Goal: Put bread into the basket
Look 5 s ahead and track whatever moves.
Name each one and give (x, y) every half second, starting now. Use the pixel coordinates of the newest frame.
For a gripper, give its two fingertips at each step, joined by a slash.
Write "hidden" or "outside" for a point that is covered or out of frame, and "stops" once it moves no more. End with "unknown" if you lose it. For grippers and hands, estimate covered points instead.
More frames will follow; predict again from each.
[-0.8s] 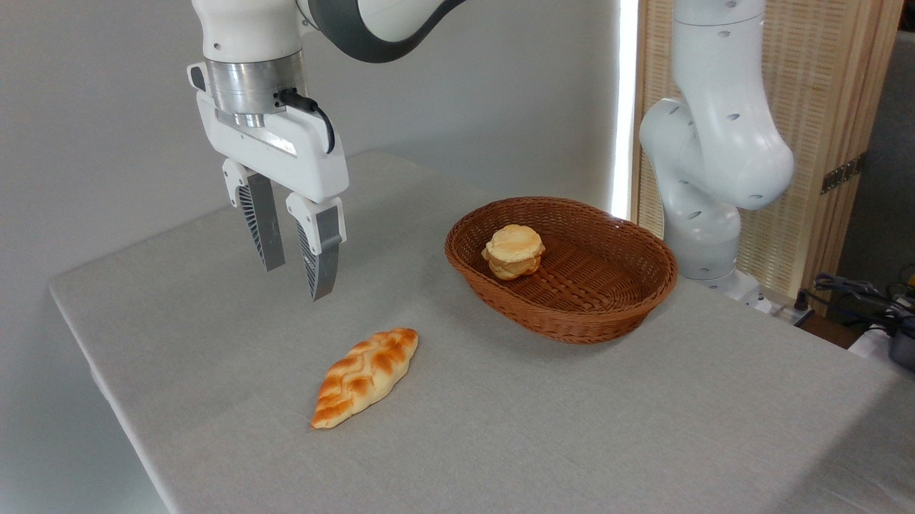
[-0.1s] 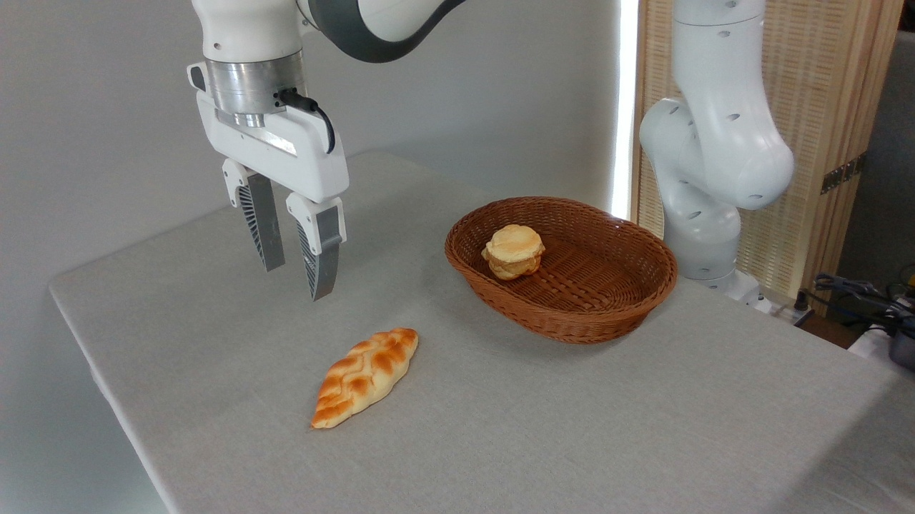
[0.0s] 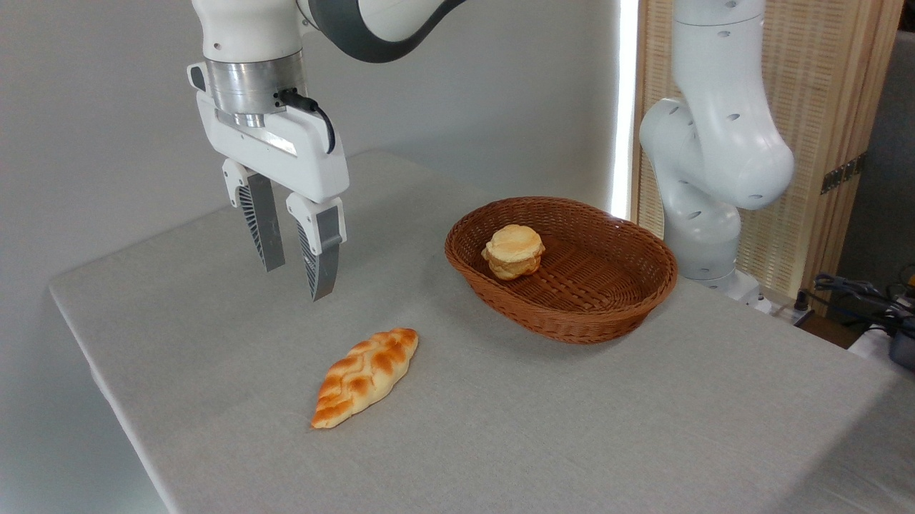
robot gripper: (274, 267)/(322, 297) (274, 267)/(322, 297) (274, 267)/(322, 297) (274, 267)/(322, 297) (274, 267)/(322, 297) (275, 269)/(324, 299) (280, 274)/(328, 303) (294, 290)/(341, 317) (321, 321)/(367, 347) (349, 353)/(393, 377) (352, 357)/(389, 378)

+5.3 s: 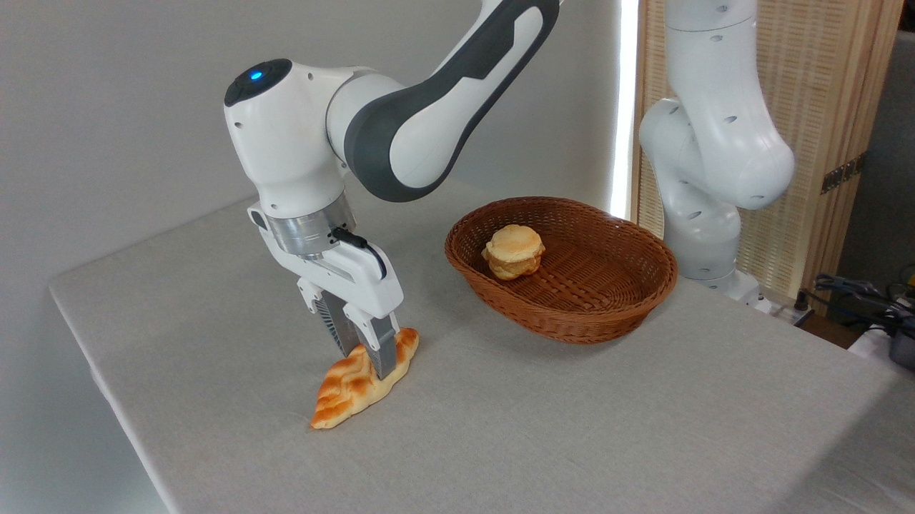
braided bread loaf: (365, 377) (359, 376) (341, 348) (356, 281) (366, 261) (428, 233) (511, 210) (529, 217) (553, 246) (598, 264) (612, 267)
round puff pastry bun: (513, 251) (513, 251) (513, 251) (513, 251) (513, 251) (513, 251) (513, 251) (513, 252) (528, 253) (551, 252) (548, 254)
robot gripper: (355, 358)/(386, 376) (352, 356)/(377, 371) (336, 325)/(363, 343) (350, 257)/(379, 276) (362, 237)/(389, 256) (420, 209)/(449, 226) (498, 190)/(529, 202) (518, 196)/(544, 207) (503, 201)/(534, 217) (447, 213)/(482, 236) (387, 227)/(426, 256)

